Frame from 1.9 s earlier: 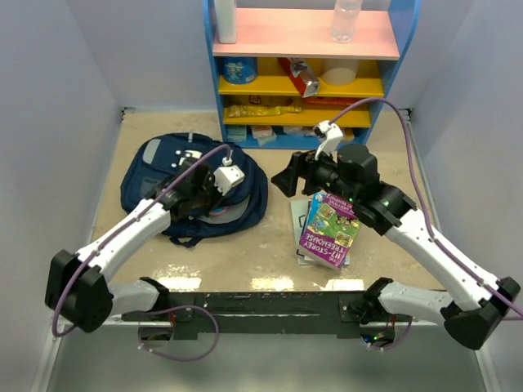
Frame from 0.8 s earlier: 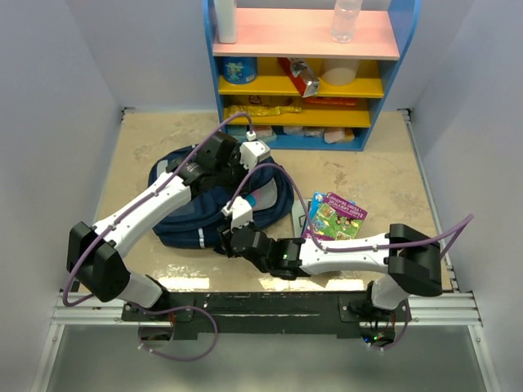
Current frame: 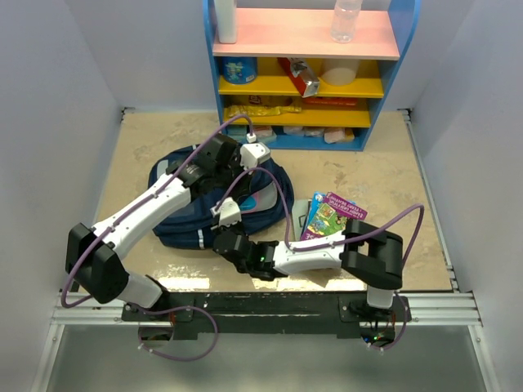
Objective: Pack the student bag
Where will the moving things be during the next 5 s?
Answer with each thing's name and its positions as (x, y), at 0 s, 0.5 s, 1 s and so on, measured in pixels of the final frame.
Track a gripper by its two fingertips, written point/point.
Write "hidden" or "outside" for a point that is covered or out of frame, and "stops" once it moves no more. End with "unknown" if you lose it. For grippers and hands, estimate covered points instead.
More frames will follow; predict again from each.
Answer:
right gripper: (217, 244)/(216, 229) (217, 243)/(216, 229) (228, 237)/(225, 222) (227, 242)/(224, 222) (229, 241)/(227, 219) (230, 241)/(228, 221) (230, 242)/(229, 223) (230, 243)/(229, 225) (225, 244)/(225, 224) (223, 238)/(222, 225) (228, 233)/(226, 228)

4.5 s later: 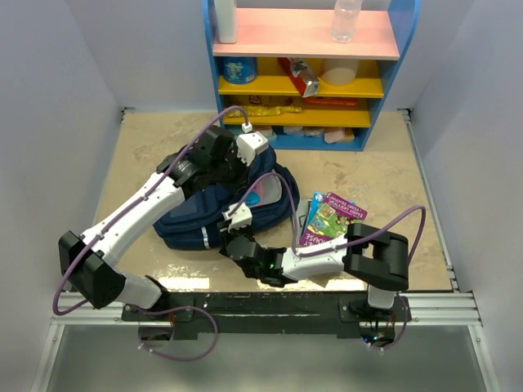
navy blue backpack: (222, 196) (222, 197) (224, 198) (225, 198) (227, 199) (228, 199) (227, 201) (223, 203) (211, 211) stops
left gripper: (239, 187)/(243, 184) (238, 189)/(242, 185) (239, 194)/(243, 191) (235, 205)/(249, 194) (216, 237)/(232, 227) (219, 243)/(234, 232) (228, 237)/(239, 228) (229, 230)/(232, 226) (216, 243)/(218, 240) (219, 238)/(221, 234) (223, 228)/(225, 224)
right gripper: (223, 238)/(221, 225) (228, 233)/(226, 228) (243, 231)/(241, 227) (253, 228)/(252, 224) (257, 225)/(255, 221) (260, 223)/(258, 219) (263, 217)/(261, 213) (267, 206)/(266, 202) (277, 191)/(276, 187) (263, 216)/(265, 194) (254, 230)/(255, 208)

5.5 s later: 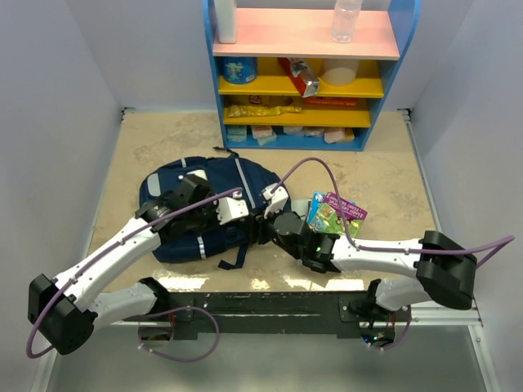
navy blue backpack: (210, 207) (211, 207) (210, 208) (209, 208) (205, 206) (200, 201) (202, 199) (202, 199) (203, 199) (201, 201) (198, 210)
left gripper: (225, 226)/(226, 223) (226, 223)/(228, 220) (225, 222)/(227, 219) (222, 224)/(224, 221) (212, 233)/(214, 230) (195, 235)/(198, 229) (199, 222)/(206, 210) (220, 226)/(224, 217) (240, 231)/(242, 225) (233, 234)/(234, 230) (218, 246)/(220, 243)
right gripper: (252, 239)/(252, 218) (248, 243)/(248, 223) (250, 235)/(249, 221) (258, 221)/(257, 216) (272, 205)/(272, 200) (272, 203)/(272, 198) (270, 209)/(270, 204) (273, 210)/(273, 205) (276, 211)/(276, 206) (273, 209)/(273, 204) (267, 196)/(267, 191)

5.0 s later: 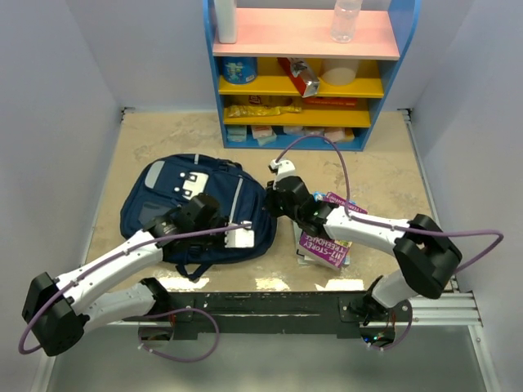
navy blue backpack: (198, 210) (192, 216) (186, 218) (213, 211) (216, 212) (209, 207) (206, 205) stops
left gripper: (218, 247)/(220, 243) (206, 258)/(208, 255) (203, 260)/(205, 257) (208, 263)/(213, 260) (231, 255)/(241, 243) (253, 256)/(262, 241) (252, 247)/(259, 233) (247, 246)/(255, 233) (241, 239)/(247, 231) (237, 237)/(241, 232) (235, 237)/(239, 233)
right gripper: (267, 196)/(267, 191) (256, 186)/(256, 181) (249, 182)/(249, 177) (282, 203)/(282, 198) (285, 209)/(285, 204) (287, 210)/(287, 205) (287, 209)/(287, 204) (282, 204)/(282, 199) (275, 202)/(275, 197) (270, 200)/(270, 195) (269, 199)/(269, 194)

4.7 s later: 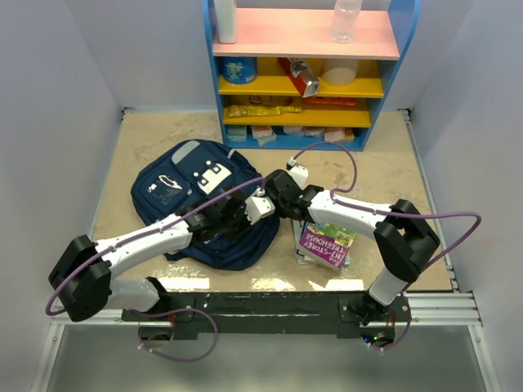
navy blue backpack: (205, 204) (205, 204) (211, 206) (217, 206) (213, 199) (218, 207) (217, 208) (215, 209) (214, 210) (213, 208) (218, 211)
left gripper: (235, 237)/(239, 233) (235, 237)/(239, 233) (238, 247)/(241, 242) (240, 255)/(243, 250) (210, 230)/(221, 220) (245, 223)/(252, 208) (240, 235)/(247, 220) (234, 246)/(241, 231) (231, 250)/(237, 236) (234, 240)/(236, 234) (232, 243)/(234, 239)
right gripper: (269, 199)/(269, 194) (269, 199)/(269, 194) (272, 192)/(272, 187) (276, 185)/(276, 180) (277, 195)/(277, 190) (283, 213)/(283, 208) (281, 215)/(281, 211) (278, 216)/(278, 212) (278, 216)/(278, 211) (277, 215)/(277, 210) (276, 206)/(275, 201)

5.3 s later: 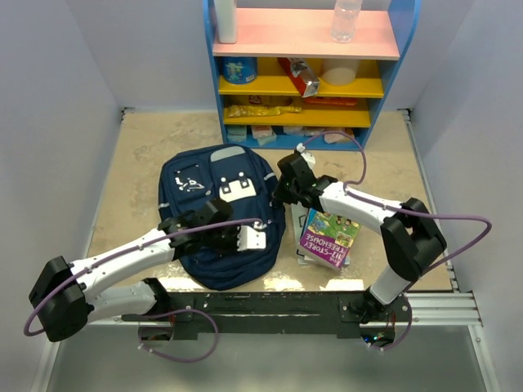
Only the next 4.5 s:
navy blue backpack: (222, 216) (220, 213) (218, 211) (213, 209) (204, 205) (196, 202) (194, 201) (194, 201) (194, 202) (203, 211)
left gripper: (230, 249)/(232, 246) (224, 244)/(226, 241) (217, 238)/(218, 234) (207, 233)/(208, 230) (197, 221)/(199, 218) (188, 211)/(190, 207) (186, 205)/(188, 202) (186, 205)/(188, 202) (187, 206)/(188, 201) (195, 214)/(195, 193)
right gripper: (275, 198)/(274, 194) (275, 189)/(273, 183) (276, 179)/(272, 172) (276, 195)/(273, 187) (270, 204)/(266, 194) (265, 213)/(260, 201) (266, 227)/(254, 204) (262, 225)/(254, 204) (259, 217)/(255, 203) (265, 207)/(262, 202)

